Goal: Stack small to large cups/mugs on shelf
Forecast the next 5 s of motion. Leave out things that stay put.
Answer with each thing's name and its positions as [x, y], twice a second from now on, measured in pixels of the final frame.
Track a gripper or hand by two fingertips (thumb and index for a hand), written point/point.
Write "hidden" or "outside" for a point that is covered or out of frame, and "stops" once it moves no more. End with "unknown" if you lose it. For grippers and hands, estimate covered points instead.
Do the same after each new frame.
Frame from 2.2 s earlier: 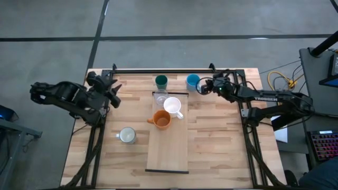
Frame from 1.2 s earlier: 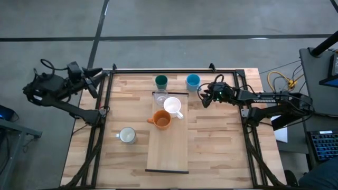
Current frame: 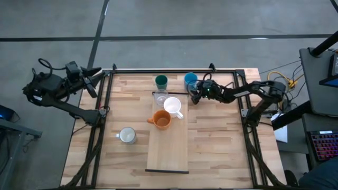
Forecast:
blue mug: [191, 82] [191, 81] [195, 75] [205, 67] [206, 77] [202, 94] [193, 112] [183, 129] [180, 130] stops
robot's right gripper: [191, 91]/[193, 88] [193, 88]/[194, 87] [196, 85]/[197, 85] [208, 71]/[209, 71] [212, 86]/[212, 85] [211, 99]/[211, 98] [202, 119]/[202, 118] [194, 133]/[193, 131] [190, 134]/[189, 132] stops

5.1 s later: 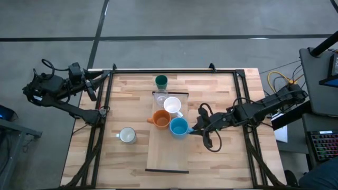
robot's left gripper: [106, 73]/[108, 78] [106, 73]/[108, 78] [106, 73]/[108, 78] [107, 75]/[109, 79] [107, 74]/[109, 79] [105, 90]/[106, 95] [95, 96]/[94, 100] [97, 95]/[97, 100] [105, 97]/[106, 102] stops
robot's right gripper: [189, 132]/[189, 131] [189, 131]/[189, 130] [189, 130]/[189, 127] [189, 131]/[189, 127] [192, 131]/[192, 125] [214, 105]/[215, 100] [221, 81]/[225, 78] [222, 78]/[226, 76] [219, 79]/[223, 77] [217, 77]/[222, 76] [224, 62]/[229, 62]

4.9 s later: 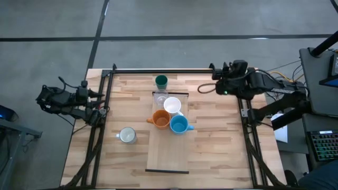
human hand: outside outside outside [221, 182]/[230, 172] [210, 175]/[217, 166] outside outside outside outside outside outside
robot's left gripper: [105, 96]/[105, 101] [103, 89]/[105, 93] [103, 88]/[105, 92] [101, 84]/[103, 88] stops
robot's right gripper: [224, 64]/[228, 64] [222, 57]/[226, 56] [203, 39]/[206, 38] [188, 39]/[189, 39] [185, 50]/[186, 50] [184, 58]/[185, 57] [178, 63]/[179, 62] [172, 72]/[174, 70] [169, 76]/[171, 74] [168, 77]/[171, 75] [168, 78]/[171, 76]

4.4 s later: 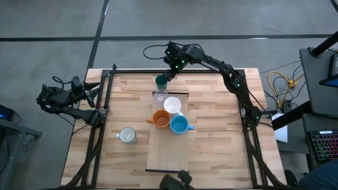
robot's right gripper: [168, 77]/[170, 75] [168, 78]/[171, 75] [168, 80]/[170, 77] [168, 85]/[171, 83] [165, 82]/[168, 79] [165, 80]/[168, 77] [166, 81]/[169, 79] [165, 82]/[169, 81] [166, 84]/[170, 83] [164, 83]/[169, 83] [164, 84]/[168, 85]

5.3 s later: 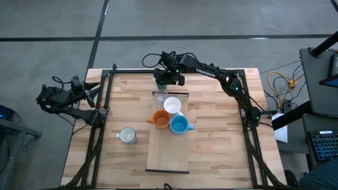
green cup: [162, 83] [162, 83] [161, 83] [160, 84] [163, 83] [178, 72] [192, 65] [201, 76] [210, 87] [216, 103] [213, 124]
robot's right gripper: [161, 83]/[165, 84] [162, 84]/[167, 85] [164, 85]/[168, 86] [164, 83]/[166, 84] [166, 84]/[166, 85] [176, 77]/[176, 77] [201, 59]/[201, 59] [229, 52]/[229, 52] [228, 76]/[228, 76] [223, 100]/[223, 100] [224, 122]/[224, 122]

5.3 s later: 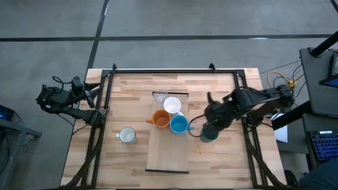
green cup: [209, 134] [187, 141] [181, 144] [180, 141] [179, 142] [179, 142] [178, 142] [175, 144] stops
robot's left gripper: [101, 84]/[103, 88] [101, 84]/[103, 88] [101, 85]/[103, 88] [101, 85]/[103, 88] [101, 85]/[103, 88] [101, 85]/[103, 88] [101, 85]/[103, 88] [101, 85]/[103, 88] [101, 85]/[103, 88] [101, 85]/[103, 88] [105, 92]/[107, 96]
robot's right gripper: [217, 129]/[217, 129] [195, 135]/[195, 135] [187, 138]/[187, 138] [186, 135]/[186, 135] [186, 136]/[186, 136] [184, 136]/[184, 136] [183, 137]/[184, 136] [181, 139]/[182, 138] [181, 138]/[182, 137] [173, 104]/[174, 103] [216, 47]/[217, 46]

